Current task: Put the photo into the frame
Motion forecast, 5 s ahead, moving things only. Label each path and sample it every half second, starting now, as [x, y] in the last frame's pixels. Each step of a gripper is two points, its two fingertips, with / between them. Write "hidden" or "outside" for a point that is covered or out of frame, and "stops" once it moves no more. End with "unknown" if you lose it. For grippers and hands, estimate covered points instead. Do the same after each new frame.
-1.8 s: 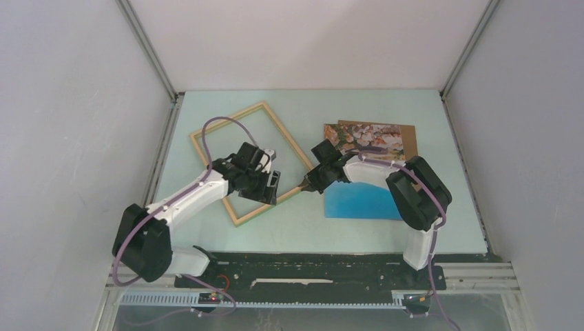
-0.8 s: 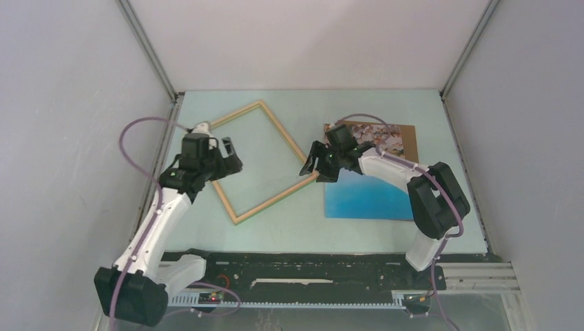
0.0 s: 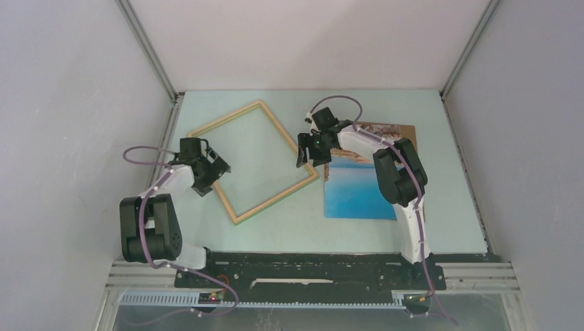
wooden picture frame: [252, 158] [252, 158] [252, 158] [249, 162] [246, 167] [243, 177] [248, 178] [255, 178] [259, 180] stops
robot's left gripper: [212, 188]/[229, 171] [262, 184]/[282, 187] [273, 190]/[287, 197] [275, 196]/[285, 200] [289, 195]/[289, 195] [296, 188]/[297, 188] [304, 190]/[305, 190] [311, 192]/[312, 192] stops
robot's right gripper: [299, 166]/[314, 165] [325, 167]/[341, 172] [328, 174]/[342, 180] [318, 175]/[332, 182] [318, 184]/[330, 192] [313, 174]/[324, 186] [305, 168]/[313, 181] [303, 172]/[310, 185] [298, 174]/[304, 186] [306, 173]/[312, 186] [301, 172]/[306, 185]

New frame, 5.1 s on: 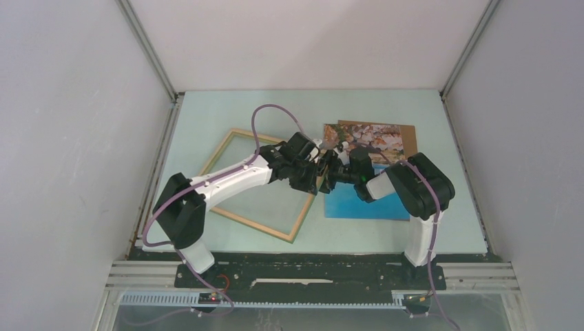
robot's left gripper: [316, 193]/[316, 193] [319, 192]/[319, 192] [316, 188]/[327, 191] [256, 141]/[276, 139] [213, 145]/[231, 135] [207, 148]/[227, 138] [213, 152]/[232, 142] [214, 152]/[234, 143] [215, 155]/[234, 145] stops

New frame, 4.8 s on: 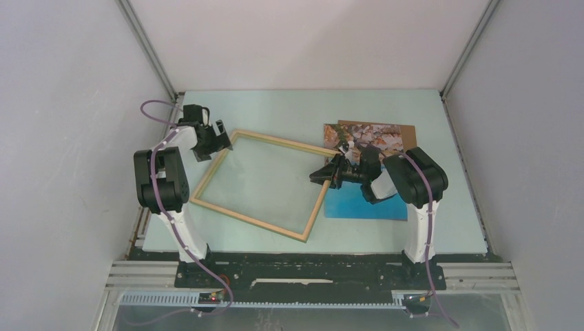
robot's left gripper: [211, 158]/[231, 148] [214, 158]/[232, 148] [215, 158]/[234, 149] [216, 158]/[235, 149] [223, 154]/[243, 146] [222, 152]/[242, 144] [215, 158]/[236, 151] [214, 158]/[235, 151] [210, 159]/[230, 150] [207, 154]/[227, 144] [210, 161]/[230, 151]

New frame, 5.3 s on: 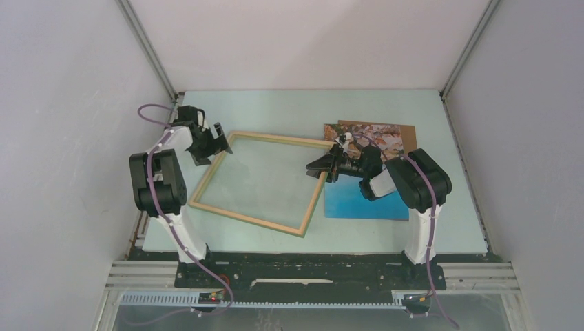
wooden picture frame: [265, 179] [265, 179] [265, 180] [265, 180] [265, 180] [266, 181] [265, 182] [269, 186] [270, 188] [263, 190] [248, 189]
robot's left gripper: [212, 163]/[232, 152] [215, 163]/[236, 154] [227, 158]/[247, 150] [207, 159]/[227, 149] [211, 165]/[231, 155] [215, 165]/[235, 156] [227, 170]/[246, 161] [217, 158]/[238, 150] [215, 199]/[231, 181] [230, 219]/[240, 196] [226, 220]/[236, 197]
robot's right gripper: [306, 165]/[306, 171] [307, 165]/[307, 170] [306, 165]/[306, 170] [306, 165]/[306, 171] [306, 165]/[306, 172] [307, 163]/[307, 171] [306, 164]/[306, 172] [307, 170]/[312, 184] [306, 185]/[321, 195] [299, 189]/[316, 198] [284, 187]/[304, 196]

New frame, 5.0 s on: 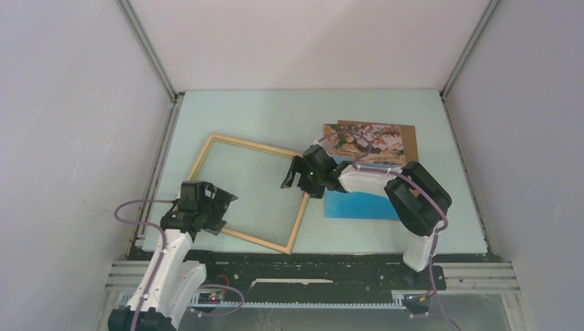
coastal photo with white back: [367, 171] [367, 171] [367, 171] [367, 171] [367, 171] [367, 171] [367, 171] [368, 170] [369, 170] [369, 169] [356, 167]
robot's left gripper: [225, 221]/[235, 198] [216, 215]/[229, 192] [232, 222]/[243, 200] [238, 196]/[252, 178] [307, 186]/[325, 182] [318, 197]/[339, 192] [326, 194]/[346, 186] [336, 186]/[350, 176] [336, 185]/[344, 180] [338, 181]/[338, 181] [322, 165]/[322, 165]
robot's right gripper: [284, 186]/[303, 194] [293, 191]/[315, 193] [313, 180]/[334, 181] [340, 180]/[361, 184] [366, 177]/[386, 187] [384, 176]/[400, 192] [383, 176]/[397, 192] [380, 174]/[393, 190] [380, 174]/[392, 190] [379, 176]/[394, 191] [327, 186]/[350, 177]

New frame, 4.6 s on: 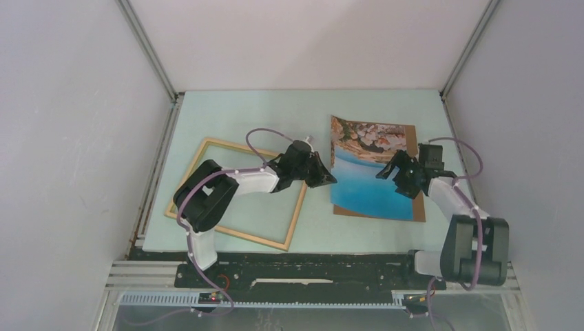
coastal photo with white back: [370, 169] [351, 166] [346, 168] [345, 169] [345, 169] [344, 169] [341, 168] [336, 162] [267, 167] [264, 182] [257, 196]
robot's left gripper: [336, 180]/[336, 180] [318, 161]/[318, 161] [317, 161]/[317, 161] [315, 160]/[315, 160] [316, 161]/[316, 161] [315, 160]/[315, 160] [297, 159]/[311, 152] [202, 119]/[226, 114] [166, 134]/[192, 129] [173, 136]/[199, 131] [190, 138]/[214, 134]
robot's right gripper: [377, 176]/[395, 189] [315, 200]/[336, 182] [318, 197]/[334, 181] [303, 204]/[323, 184] [316, 196]/[333, 181] [327, 188]/[330, 185] [338, 179]/[338, 179] [329, 170]/[329, 170] [284, 140]/[284, 140] [308, 181]/[308, 181] [302, 186]/[302, 186]

